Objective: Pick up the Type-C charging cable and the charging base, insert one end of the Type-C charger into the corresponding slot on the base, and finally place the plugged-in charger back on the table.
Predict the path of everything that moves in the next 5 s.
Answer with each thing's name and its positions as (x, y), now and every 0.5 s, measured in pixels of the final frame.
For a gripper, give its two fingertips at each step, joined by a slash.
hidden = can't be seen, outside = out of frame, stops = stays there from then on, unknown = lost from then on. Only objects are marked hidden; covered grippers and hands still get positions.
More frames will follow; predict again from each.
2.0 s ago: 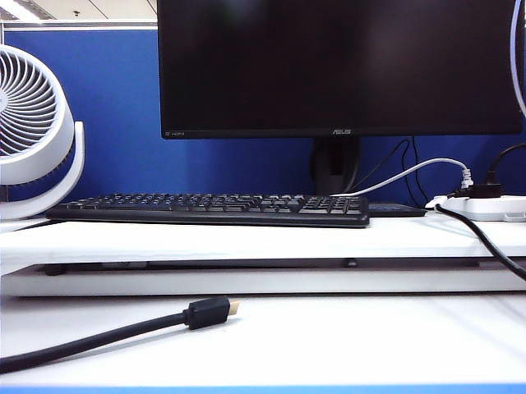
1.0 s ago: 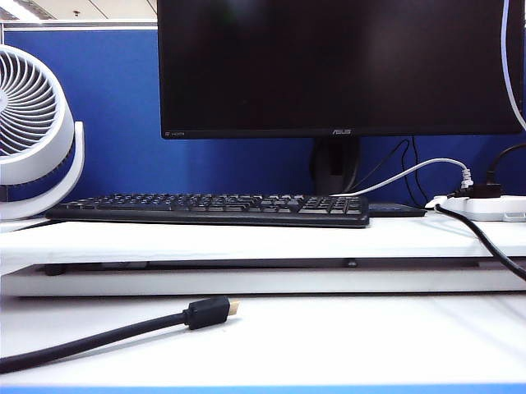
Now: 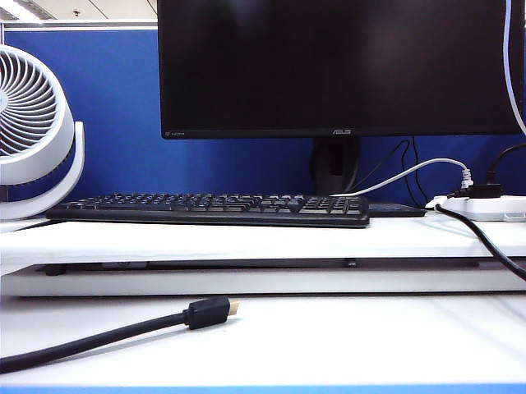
white charging base: hidden hidden hidden hidden hidden hidden hidden (390, 2) (331, 76) (312, 186) (300, 217)
white Type-C cable: (506, 66) (507, 67) (508, 67) (507, 64) (512, 58) (512, 57) (511, 76) (484, 98) (416, 103) (371, 145) (352, 153)
robot's right gripper: outside outside outside outside outside outside outside outside (317, 81)/(332, 93) (294, 198)/(309, 199) (277, 219)/(295, 218)

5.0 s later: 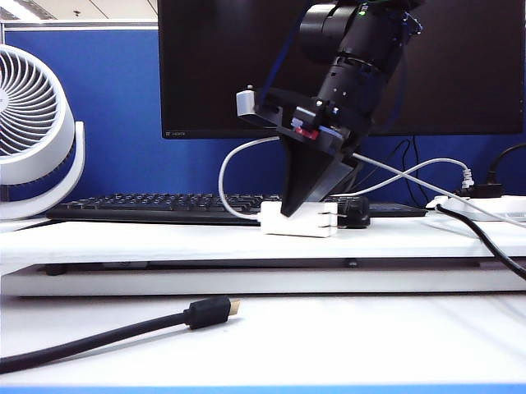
white Type-C cable: (351, 154) (350, 126) (354, 169) (353, 178) (353, 180) (353, 184) (352, 186) (353, 190) (352, 193) (351, 197) (351, 199)
robot's left gripper: outside outside outside outside outside outside outside (12, 123)/(14, 122) outside outside outside
robot's right gripper: (278, 219)/(296, 218) (280, 146)/(300, 148) (313, 42)/(317, 44) outside outside (518, 192)/(520, 193) outside outside outside outside outside

